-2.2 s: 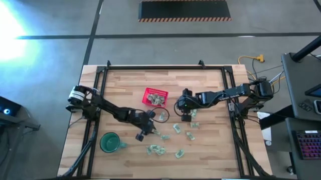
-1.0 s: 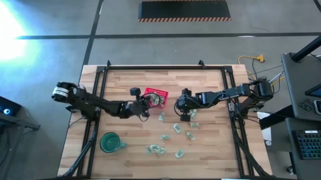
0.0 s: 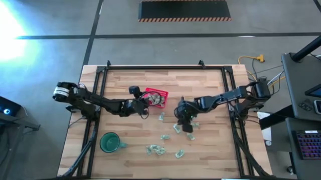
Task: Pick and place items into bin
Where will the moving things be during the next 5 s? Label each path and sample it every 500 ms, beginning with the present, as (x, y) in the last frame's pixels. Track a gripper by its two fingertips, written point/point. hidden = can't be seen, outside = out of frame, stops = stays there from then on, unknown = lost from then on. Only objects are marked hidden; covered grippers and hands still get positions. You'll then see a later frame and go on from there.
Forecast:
small green banknote: (177, 129) (177, 129) (177, 129) (177, 129) (177, 127) (175, 118) (169, 103) (164, 95) (162, 96) stops
robot's left gripper: (147, 92)/(149, 96) (147, 91)/(149, 96) (147, 91)/(149, 96) (147, 91)/(149, 96) (147, 91)/(149, 96) (148, 90)/(150, 95) (148, 95)/(150, 100) (151, 109)/(152, 114) (152, 113)/(153, 119) (153, 126)/(151, 132) (151, 142)/(148, 147)
robot's right gripper: (178, 124)/(178, 123) (176, 126)/(176, 123) (178, 125)/(178, 121) (176, 127)/(176, 123) (177, 125)/(177, 123) (174, 119)/(174, 119) (169, 95)/(169, 95) (165, 93)/(165, 93) (161, 94)/(161, 94) (160, 97)/(161, 93) (164, 101)/(164, 97)

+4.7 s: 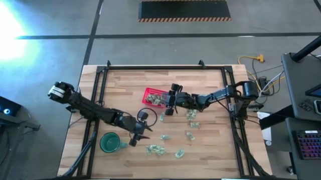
small green banknote: (149, 150) (149, 150) (149, 150) (150, 147) (151, 133) (154, 112) (156, 100) stops
robot's left gripper: (152, 132)/(150, 138) (150, 146)/(147, 151) (150, 147)/(148, 151) (148, 148)/(148, 148) (151, 123)/(151, 123) (148, 100)/(148, 100) (151, 98)/(151, 99) stops
robot's right gripper: (161, 99)/(162, 94) (166, 102)/(167, 97) (170, 101)/(171, 97) (172, 101)/(172, 99) (176, 102)/(176, 100) (181, 104)/(181, 102) (180, 103)/(181, 102) (187, 106)/(187, 105) (187, 110)/(187, 107) (187, 108)/(189, 105) (188, 108)/(190, 105)

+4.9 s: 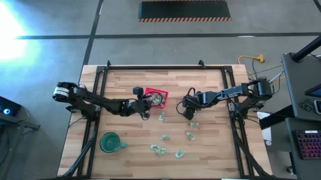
small green banknote: hidden hidden (171, 96) (167, 95) (161, 95) (159, 97) stops
robot's left gripper: (151, 96)/(152, 99) (151, 96)/(152, 99) (151, 96)/(152, 99) (143, 95)/(144, 99) (140, 95)/(142, 98) (141, 98)/(142, 101) (149, 117)/(148, 121) (163, 127)/(161, 131) (167, 136)/(165, 139) (164, 135)/(162, 138) (162, 136)/(162, 137)
robot's right gripper: (188, 108)/(190, 105) (188, 107)/(188, 107) (173, 99)/(173, 99) (164, 92)/(164, 92) (161, 92)/(161, 91) (155, 95)/(156, 93) (164, 97)/(165, 93) (184, 108)/(185, 104) (189, 112)/(190, 108) stops

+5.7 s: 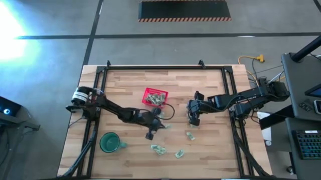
small green banknote: (167, 127) (159, 102) stops
small green banknote: hidden hidden hidden hidden hidden hidden hidden (187, 100) (178, 99) (163, 96) (161, 97)
robot's left gripper: (165, 127)/(165, 127) (153, 100)/(153, 100) (150, 98)/(150, 99) (149, 96)/(151, 100) (149, 97)/(150, 100) (148, 97)/(149, 100) (148, 97)/(149, 100) (148, 97)/(149, 100) (142, 95)/(144, 99) (140, 100)/(141, 105) (139, 101)/(140, 105)
robot's right gripper: (188, 111)/(188, 108) (187, 111)/(188, 108) (186, 111)/(187, 108) (190, 111)/(191, 108) (194, 108)/(195, 105) (194, 107)/(195, 103) (195, 106)/(196, 104) (191, 103)/(191, 103) (175, 98)/(175, 98) (163, 97)/(163, 97) (159, 96)/(160, 94)

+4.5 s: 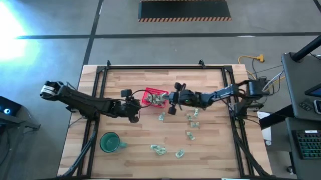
robot's left gripper: (140, 100)/(141, 105) (139, 101)/(140, 105) (150, 112)/(150, 117) (160, 119)/(159, 123) (163, 118)/(163, 123) (163, 115)/(163, 119) (162, 117)/(162, 121) (162, 118)/(162, 122) (162, 121)/(162, 122) stops
robot's right gripper: (163, 97)/(163, 97) (159, 96)/(160, 94) (164, 100)/(165, 96) (179, 101)/(180, 98) (186, 99)/(187, 96) stops

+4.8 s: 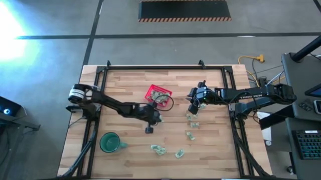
small green banknote: (161, 118) (161, 116) (161, 104) (160, 97) stops
robot's left gripper: (161, 121)/(161, 121) (161, 117)/(161, 117) (161, 105)/(161, 105) (158, 92)/(158, 92) (157, 90)/(159, 94) (155, 108)/(155, 113) (154, 110)/(155, 116) stops
robot's right gripper: (187, 98)/(187, 96) (187, 98)/(187, 97) (187, 98)/(187, 96) (186, 98)/(187, 96) (186, 101)/(187, 98) (191, 113)/(191, 111) (188, 116)/(188, 113) (187, 118)/(187, 114) (185, 118)/(185, 115) (187, 116)/(187, 112) (189, 116)/(190, 113)

